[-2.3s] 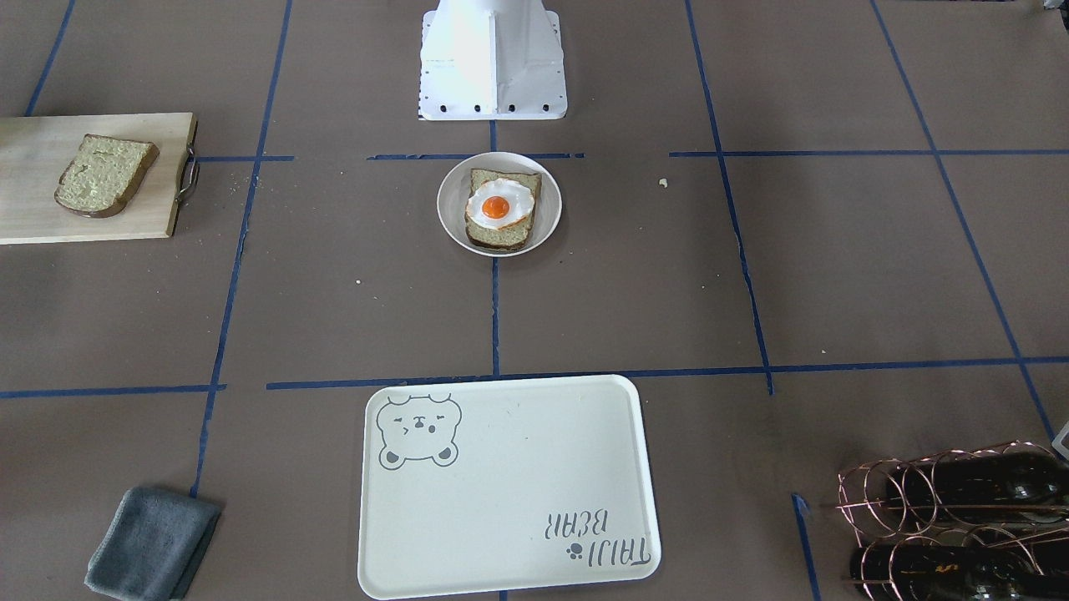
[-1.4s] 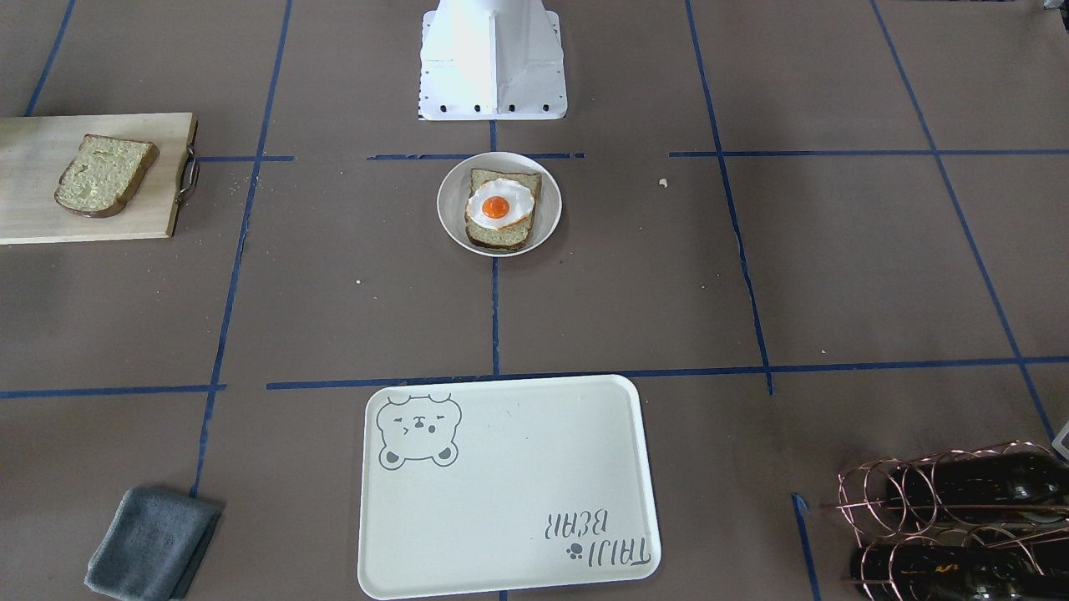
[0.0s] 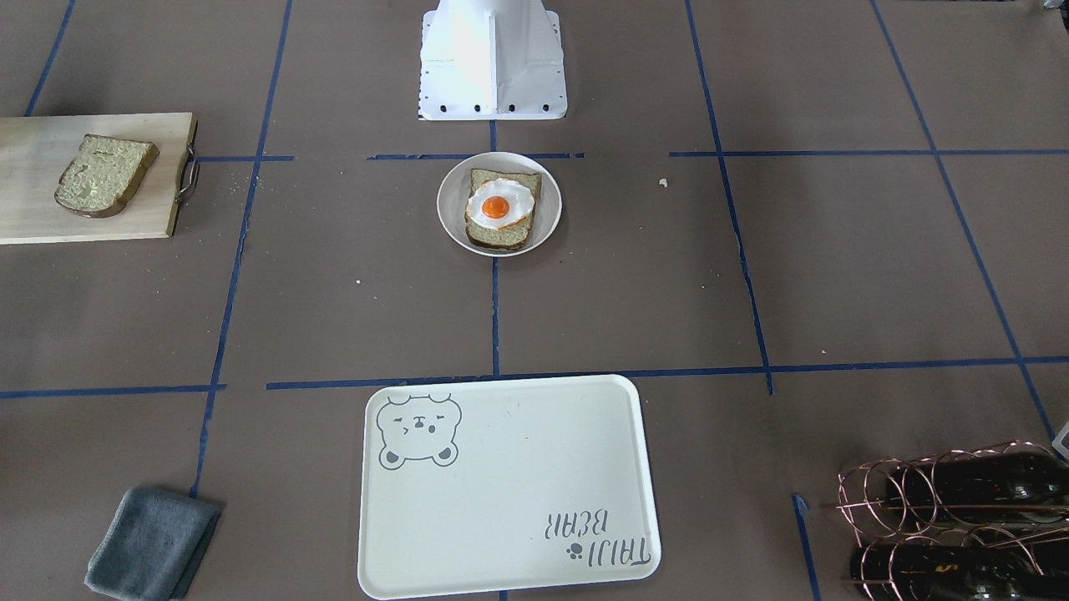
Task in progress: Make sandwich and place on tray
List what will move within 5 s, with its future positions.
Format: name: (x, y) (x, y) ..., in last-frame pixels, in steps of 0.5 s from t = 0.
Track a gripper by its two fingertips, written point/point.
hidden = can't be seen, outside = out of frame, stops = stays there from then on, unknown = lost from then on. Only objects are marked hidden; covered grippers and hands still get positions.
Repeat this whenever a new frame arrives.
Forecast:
plain bread slice: (105, 175) (105, 175) (105, 175) (105, 175) (107, 175) (115, 173) (125, 168) (165, 167) (264, 171) (400, 179) (467, 174)
robot's right gripper: outside (51, 172)/(2, 188) (83, 180)/(41, 192) (83, 183)/(45, 192) (87, 182)/(56, 192) (80, 187)/(73, 189) (88, 181)/(85, 182) (121, 169)/(119, 171) (203, 187)/(202, 188) (361, 191)/(359, 193) (450, 178)/(448, 180)

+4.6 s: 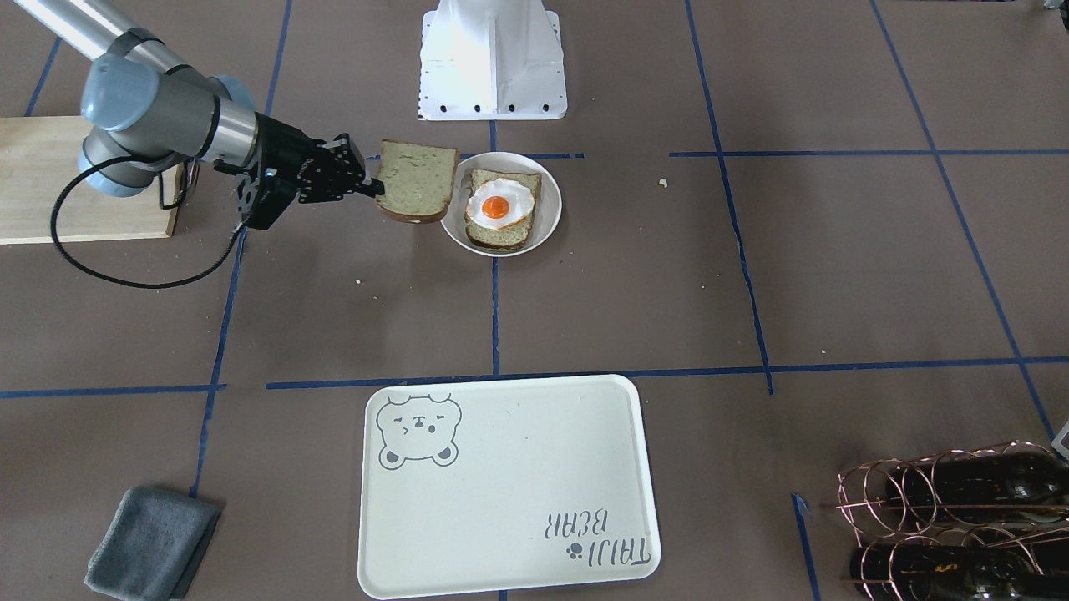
plain bread slice: (416, 180) (474, 173) (499, 180) (504, 196) stops
robot's left gripper: outside outside outside/(1067, 170) outside/(1067, 170) outside/(1067, 170) outside outside outside/(1055, 202) (958, 229)/(893, 196) (780, 220)/(726, 193) (658, 230)/(607, 215)
robot's right gripper: (378, 190)/(376, 192) (453, 178)/(452, 180) (466, 185)/(464, 186) (468, 201)/(465, 203) (461, 207)/(432, 222) (406, 236)/(357, 250) (250, 249)/(191, 266) (63, 233)/outside outside outside outside

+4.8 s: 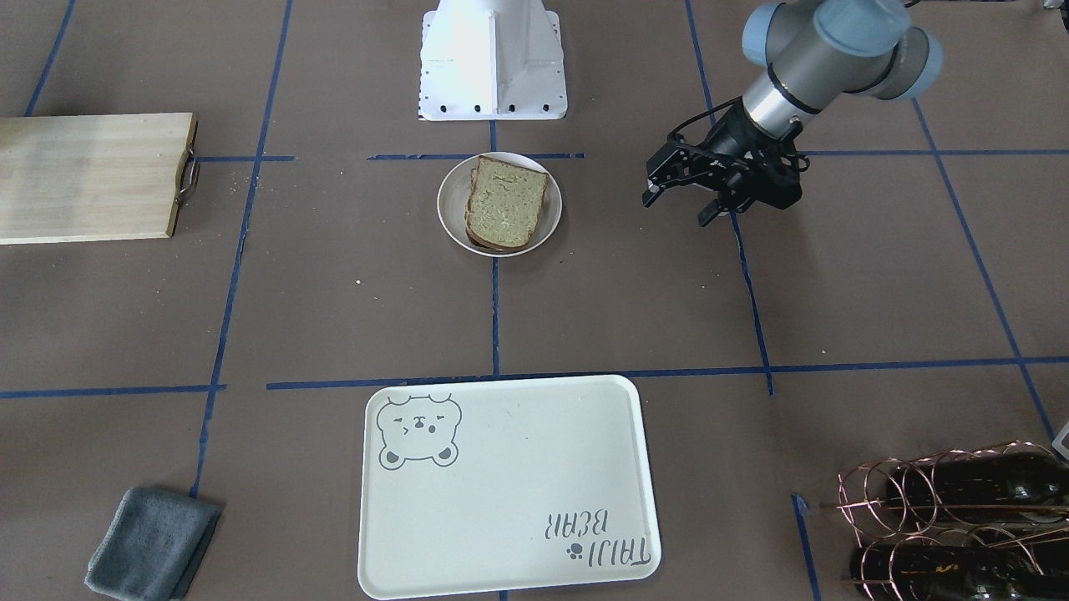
plain bread slice: (506, 202) (506, 202) (506, 202) (506, 203) (505, 209) (505, 216) (517, 234) (528, 296) (514, 409) (508, 455) (507, 473)
round white plate: (498, 204) (498, 204) (498, 204) (498, 204) (497, 207) (496, 210) (507, 226) (516, 283) (502, 391) (497, 435) (497, 452)
egg-topped bread slice: (501, 209) (501, 209) (501, 209) (501, 209) (500, 212) (500, 215) (510, 231) (519, 288) (505, 395) (500, 438) (498, 455)
fried egg: hidden hidden hidden hidden hidden hidden (508, 228) (518, 287) (504, 394) (498, 438) (497, 456)
robot's left gripper: (689, 223)/(637, 205) (615, 231)/(568, 221) (577, 224)/(541, 217) (562, 220)/(542, 215) (551, 218)/(542, 216) (547, 216)/(543, 216) (562, 232)/(561, 231) (579, 299)/(577, 299) (564, 410)/(562, 410) (559, 456)/(556, 457) (574, 463)/(546, 464)

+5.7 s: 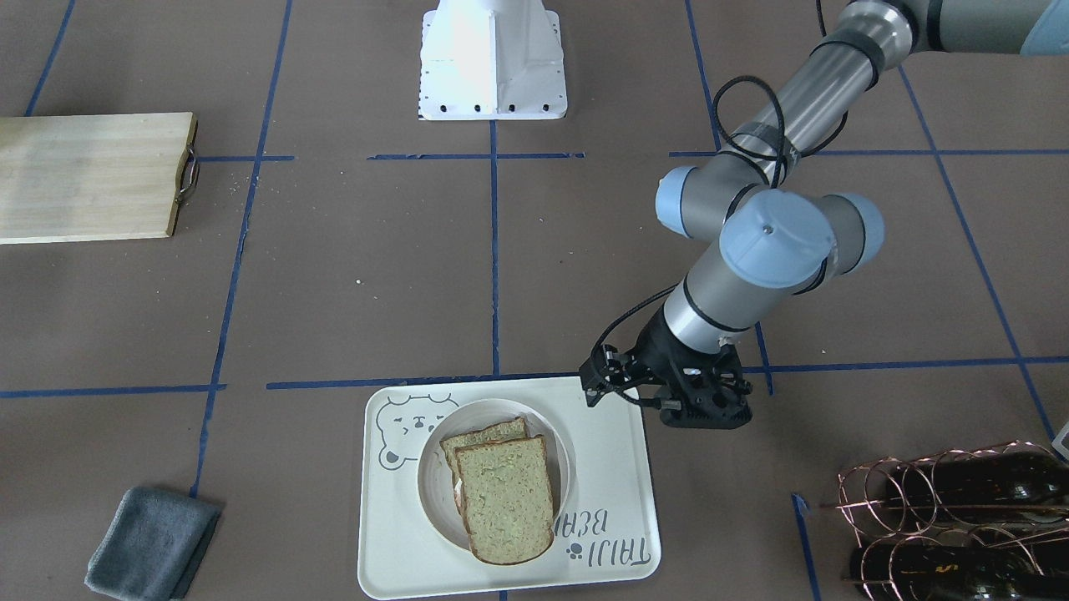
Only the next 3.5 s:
robot's left gripper: (646, 405)/(582, 402) (799, 329)/(730, 312) (987, 270)/(915, 249) outside/(1008, 195) outside/(1029, 167) outside/(1062, 154) outside outside

